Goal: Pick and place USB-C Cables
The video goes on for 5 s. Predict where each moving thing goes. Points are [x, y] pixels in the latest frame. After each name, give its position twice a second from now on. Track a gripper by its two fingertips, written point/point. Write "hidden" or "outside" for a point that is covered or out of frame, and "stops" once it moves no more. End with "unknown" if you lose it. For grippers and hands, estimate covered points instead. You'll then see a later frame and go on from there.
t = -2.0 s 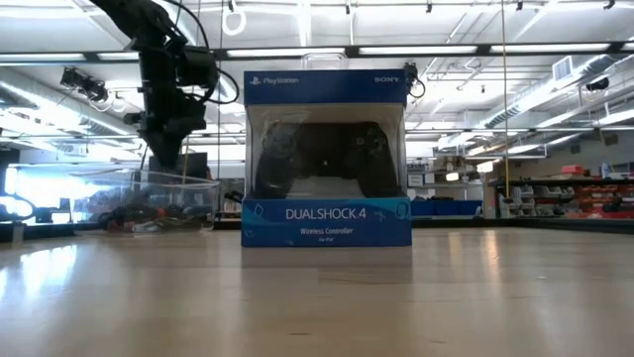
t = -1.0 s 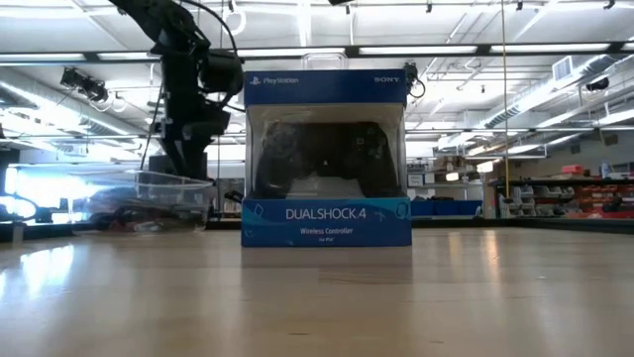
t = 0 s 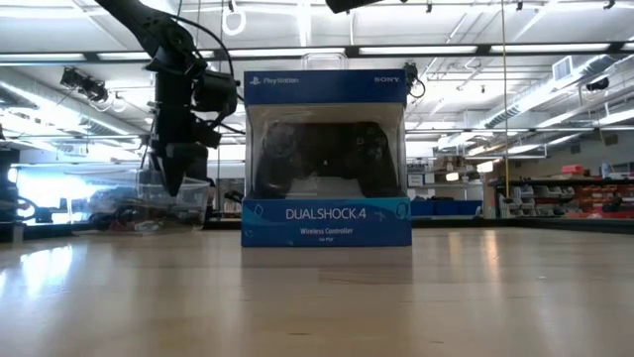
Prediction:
clear plastic bin of cables: [141, 202] [150, 201] [160, 202] [167, 202] stops
robot's left gripper: [165, 190]/[170, 194] [165, 193]/[166, 194] [151, 192]/[151, 193] [149, 193]/[149, 193] [147, 191]/[148, 192] [145, 182]/[148, 183] [140, 164]/[142, 164] [211, 157]/[213, 157] [258, 170]/[259, 171] [246, 182]/[247, 184] [237, 182]/[238, 184]
robot's right gripper: outside/[333, 6] outside/[333, 6] [346, 8]/[341, 17] [348, 7]/[343, 17] [350, 10]/[344, 19] [353, 14]/[347, 23] [354, 14]/[348, 23] [354, 13]/[349, 22] [352, 17]/[346, 25] [353, 20]/[347, 28] [356, 25]/[350, 33]

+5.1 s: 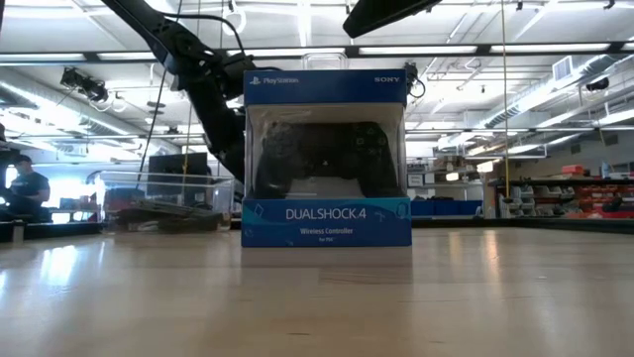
robot's left gripper: [236, 183]/[237, 184] [235, 169]/[236, 170] [236, 78]/[236, 76] [229, 45]/[229, 44] [194, 56]/[194, 56] [166, 65]/[166, 65] [171, 94]/[171, 94] [171, 110]/[170, 110] stops
robot's right gripper: [356, 25]/[350, 33] [357, 27]/[351, 34] [343, 20]/[339, 27] outside [446, 28]/[446, 28] [477, 27]/[477, 27] [482, 53]/[482, 53] [495, 65]/[495, 65] [511, 47]/[511, 48] [501, 57]/[500, 57] [491, 56]/[490, 57]

